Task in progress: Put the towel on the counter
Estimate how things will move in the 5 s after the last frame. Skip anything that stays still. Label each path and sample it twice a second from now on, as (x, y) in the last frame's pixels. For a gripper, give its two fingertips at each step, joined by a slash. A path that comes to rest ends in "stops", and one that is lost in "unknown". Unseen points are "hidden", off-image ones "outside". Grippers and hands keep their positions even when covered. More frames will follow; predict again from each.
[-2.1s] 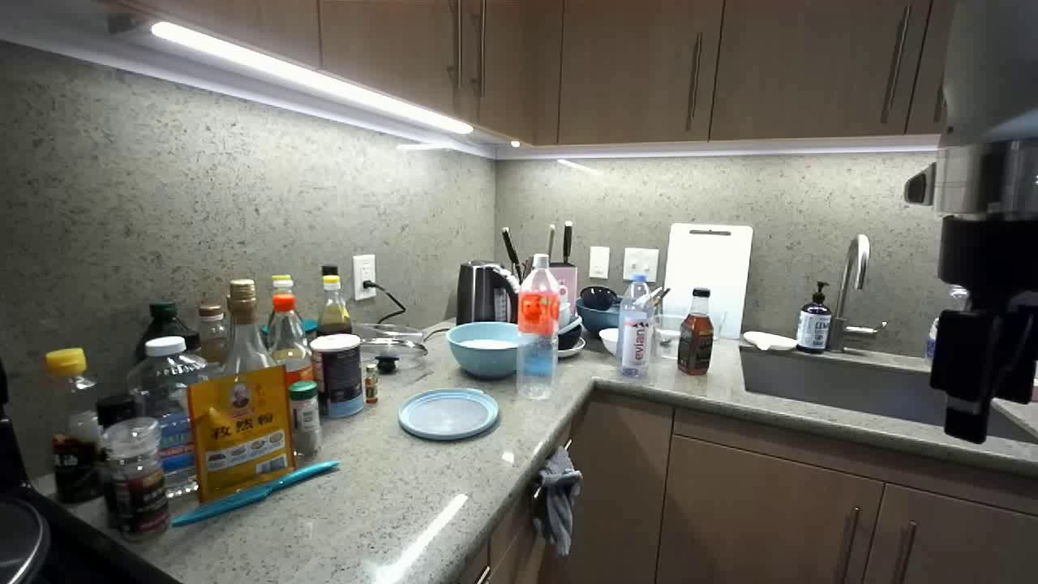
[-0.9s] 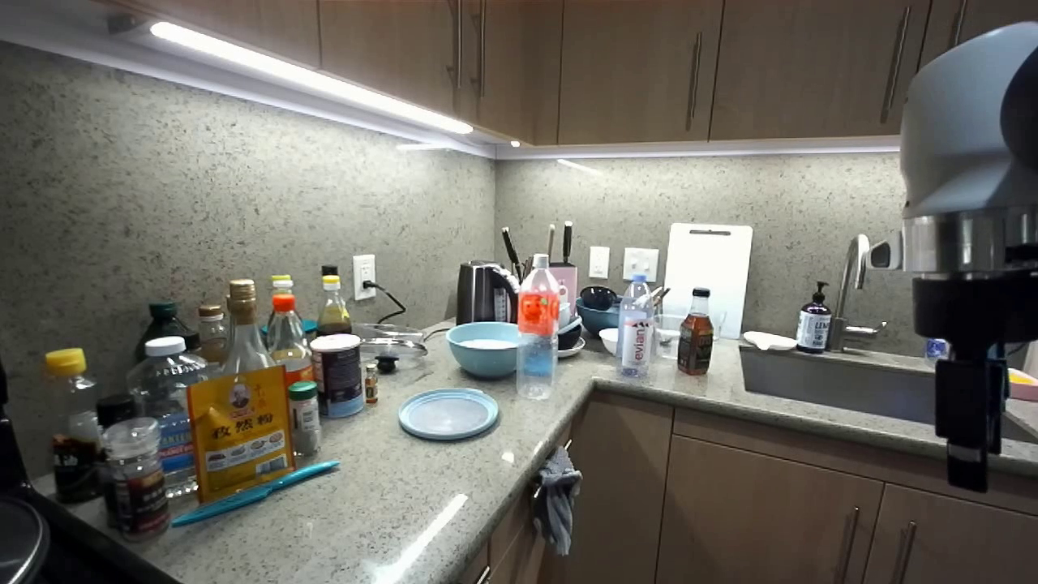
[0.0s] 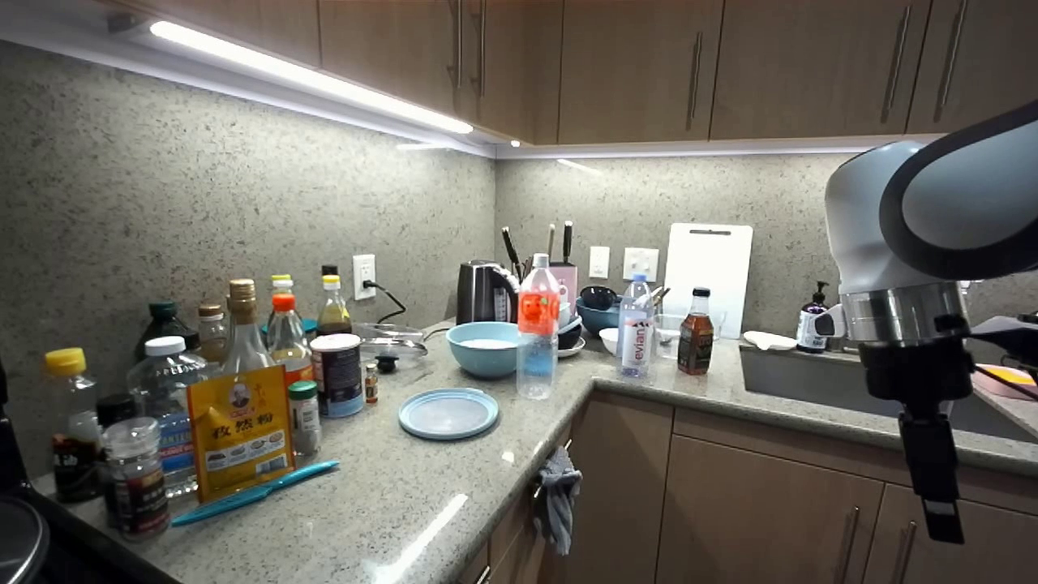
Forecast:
gripper: (942, 499)/(946, 539) (856, 481)/(853, 521) (761, 499)/(763, 537) (726, 504)/(736, 540) (702, 493)/(702, 530) (674, 519)/(675, 553) (665, 523)/(668, 553) (641, 506)/(635, 536) (607, 497)/(597, 525) (593, 487)/(581, 513) (569, 454)/(551, 473)

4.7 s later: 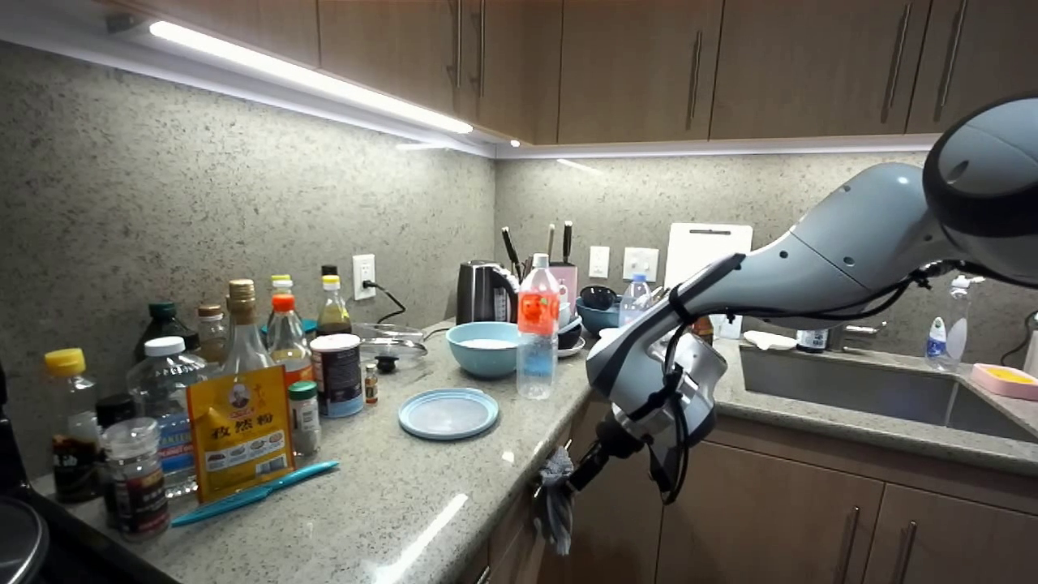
gray towel: (556, 498) (556, 498) (556, 498) (557, 498) (560, 496) (562, 495) (580, 495) (605, 488) (577, 442) (527, 417) (479, 419)
gripper: (580, 468)/(563, 492) (563, 456)/(548, 471) (570, 455)/(550, 475) (564, 461)/(548, 479) (553, 461)/(545, 470) (550, 458)/(547, 460) (567, 459)/(564, 461) (605, 462)/(602, 463) (557, 400)/(554, 402) (492, 354)/(489, 357) (456, 360)/(453, 363)

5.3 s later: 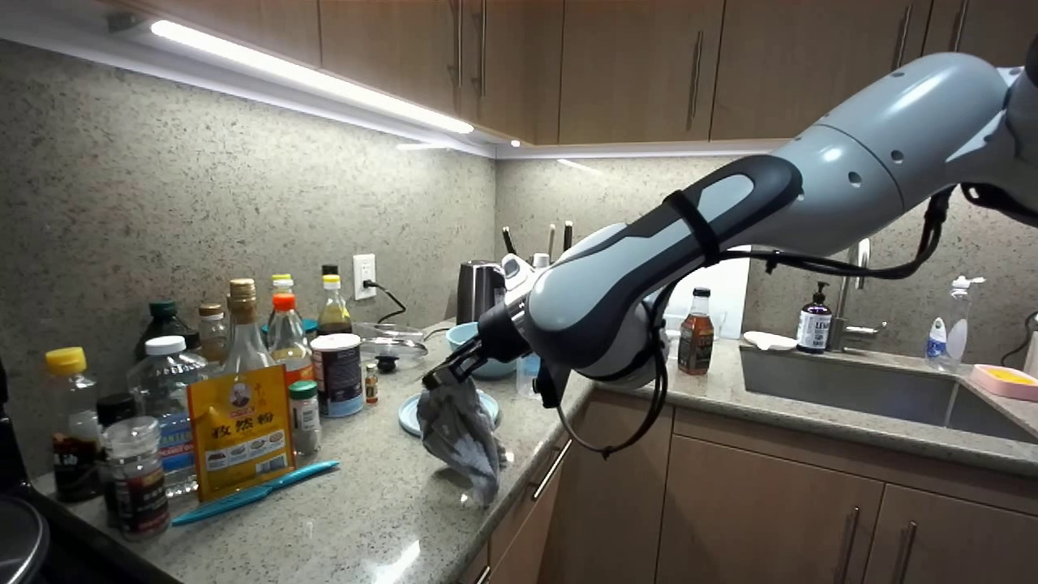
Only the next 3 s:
gray towel: (459, 432) (447, 463) (454, 459) (462, 452) stops
gripper: (431, 379)/(428, 382) (414, 425)/(411, 429) (450, 455)/(443, 471) (453, 433)/(439, 467) (448, 352)/(422, 385) stops

